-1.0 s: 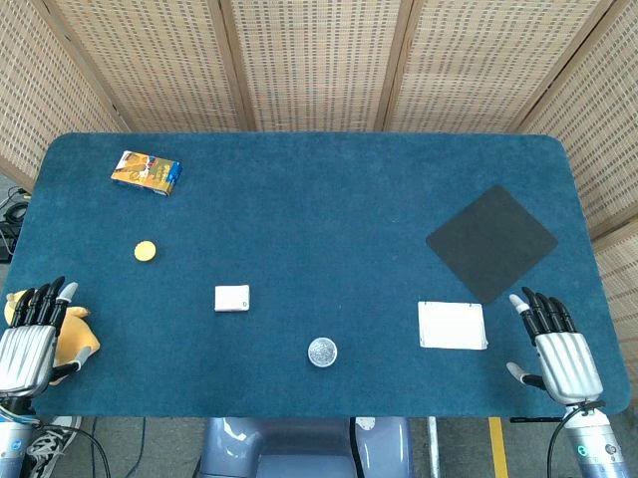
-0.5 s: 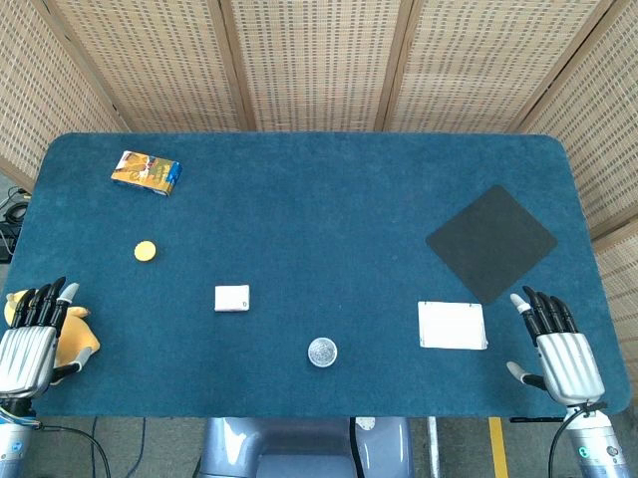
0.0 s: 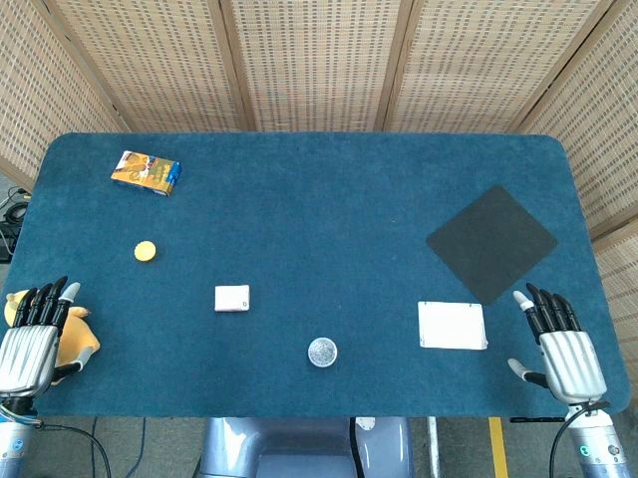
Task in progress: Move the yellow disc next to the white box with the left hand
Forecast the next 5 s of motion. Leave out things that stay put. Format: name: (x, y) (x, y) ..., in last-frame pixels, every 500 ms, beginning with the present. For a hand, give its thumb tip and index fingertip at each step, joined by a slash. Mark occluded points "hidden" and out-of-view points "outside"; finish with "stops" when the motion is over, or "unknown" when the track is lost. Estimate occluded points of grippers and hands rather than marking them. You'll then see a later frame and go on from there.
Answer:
yellow disc: (145, 251) (145, 251) (145, 251) (145, 251) (145, 251) (145, 251) (145, 252) (144, 255) (149, 254) (163, 246) (206, 273)
left robot hand: (91, 348)/(78, 284) (89, 341)/(74, 276) (106, 297)/(103, 238) (109, 264)/(108, 221) (128, 266)/(130, 231) (140, 266)/(143, 234) (143, 267)/(145, 239) (147, 268)/(149, 243) (152, 266)/(155, 242) (166, 258)/(171, 235) (204, 286)/(218, 262)
right robot hand: (509, 361)/(515, 292) (510, 361)/(516, 293) (511, 360)/(516, 291) (514, 356)/(520, 289) (517, 354)/(525, 287) (521, 352)/(530, 284) (523, 350)/(534, 283) stops

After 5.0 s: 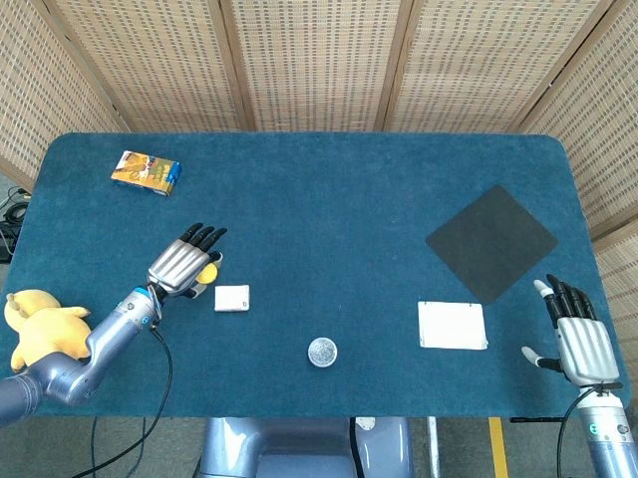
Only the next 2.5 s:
yellow disc: (206, 273) (224, 307) (226, 315) (227, 322) stops
left robot hand: (204, 286)/(218, 262) (220, 317)/(238, 298) (221, 325)/(240, 306) (221, 332)/(241, 313) (220, 332)/(244, 310) (221, 324)/(253, 293)

